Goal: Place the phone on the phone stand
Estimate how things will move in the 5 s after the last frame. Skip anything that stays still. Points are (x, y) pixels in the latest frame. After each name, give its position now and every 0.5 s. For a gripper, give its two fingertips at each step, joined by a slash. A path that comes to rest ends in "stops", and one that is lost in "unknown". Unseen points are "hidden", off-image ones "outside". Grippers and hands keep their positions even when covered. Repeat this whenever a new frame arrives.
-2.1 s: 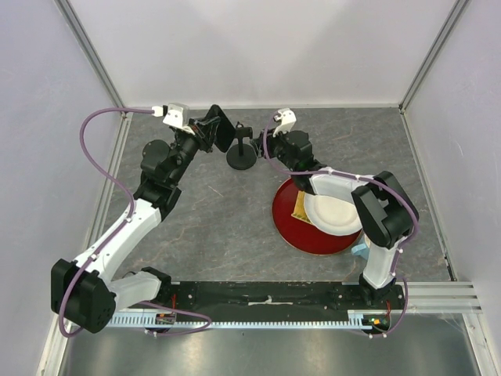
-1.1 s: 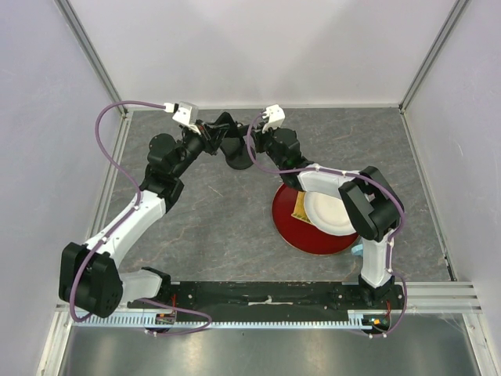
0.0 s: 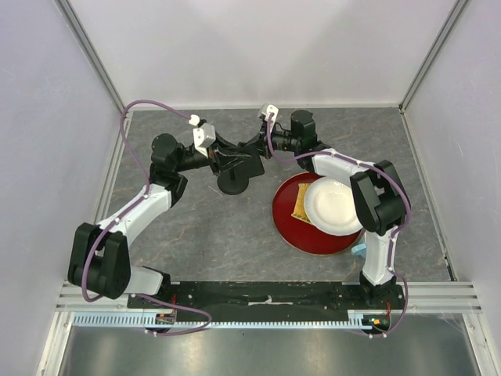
black phone: (248, 161) (252, 162) (253, 155) (250, 155) (250, 155) (249, 155) (246, 154) (242, 154) (235, 144) (243, 139) (236, 136)
black phone stand with round base: (234, 174) (234, 175) (233, 175) (233, 175) (233, 175) (232, 175) (230, 175) (227, 173) (228, 163) (231, 159) (228, 158)
robot's left gripper: (250, 153)/(250, 155) (256, 157)/(256, 159) (257, 149)/(257, 151) (254, 148)/(254, 150) (254, 146)/(254, 148) (252, 147)/(252, 149) (248, 146)/(248, 148) (242, 144)/(243, 146) (237, 137)/(239, 138) (242, 131)/(244, 132) (233, 124)/(235, 124)
robot's right gripper: (244, 148)/(244, 148) (243, 149)/(243, 149) (243, 149)/(243, 149) (243, 149)/(243, 149) (243, 148)/(243, 148) (242, 149)/(242, 149) (240, 149)/(240, 149) (237, 148)/(237, 148) (242, 139)/(242, 139) (251, 139)/(251, 139) (240, 150)/(240, 150)

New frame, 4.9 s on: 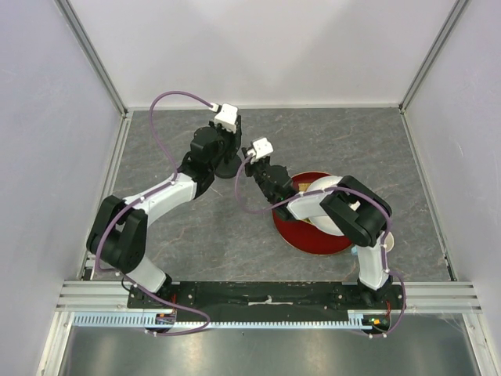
black phone: (236, 136) (236, 136) (234, 145) (233, 156) (234, 156) (236, 154) (234, 153) (233, 152) (233, 151) (233, 147) (231, 145)
black phone stand with round base: (229, 158) (227, 157) (230, 166) (234, 176) (237, 175) (239, 173) (239, 172) (239, 171) (238, 170) (237, 167) (236, 165)
robot's left gripper: (235, 125)/(237, 126) (233, 124)/(235, 125) (233, 138)/(234, 139) (239, 150)/(239, 152) (240, 149)/(241, 151) (241, 148)/(242, 149) (239, 139)/(243, 146) (235, 137)/(239, 143) (235, 136)/(239, 143) (233, 136)/(239, 146) (222, 128)/(231, 140)
robot's right gripper: (243, 148)/(243, 148) (260, 138)/(266, 135) (255, 157)/(262, 143) (240, 166)/(242, 151) (240, 163)/(240, 160) (240, 161)/(242, 156) (239, 159)/(242, 154) (239, 159)/(242, 154) (240, 158)/(242, 153) (239, 157)/(248, 145) (238, 156)/(255, 143)

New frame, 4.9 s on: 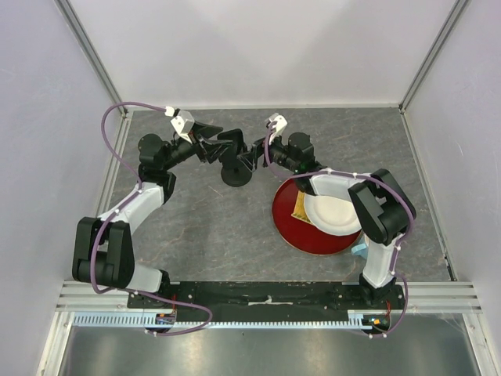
black phone: (231, 145) (229, 146) (229, 146) (230, 145) (230, 144) (238, 134) (246, 123) (256, 118) (283, 112) (309, 111) (320, 111)
black phone stand with round base: (236, 165) (236, 165) (236, 165) (236, 165) (236, 164) (241, 155) (246, 145) (255, 141) (280, 136) (303, 137) (312, 137)
robot's left gripper: (223, 129)/(232, 141) (209, 126)/(221, 134) (185, 127)/(199, 128) (182, 127)/(197, 128) (183, 127)/(197, 127) (183, 127)/(197, 127) (184, 129)/(198, 129) (189, 131)/(202, 131) (191, 132)/(204, 132) (193, 132)/(205, 132) (196, 132)/(207, 132)
robot's right gripper: (239, 155)/(255, 143) (230, 156)/(252, 145) (225, 143)/(251, 137) (214, 141)/(241, 136) (219, 142)/(241, 137) (225, 134)/(248, 130) (238, 117)/(260, 115) (243, 114)/(264, 111) (273, 108)/(295, 107) (306, 108)/(327, 108) (310, 107)/(331, 106)

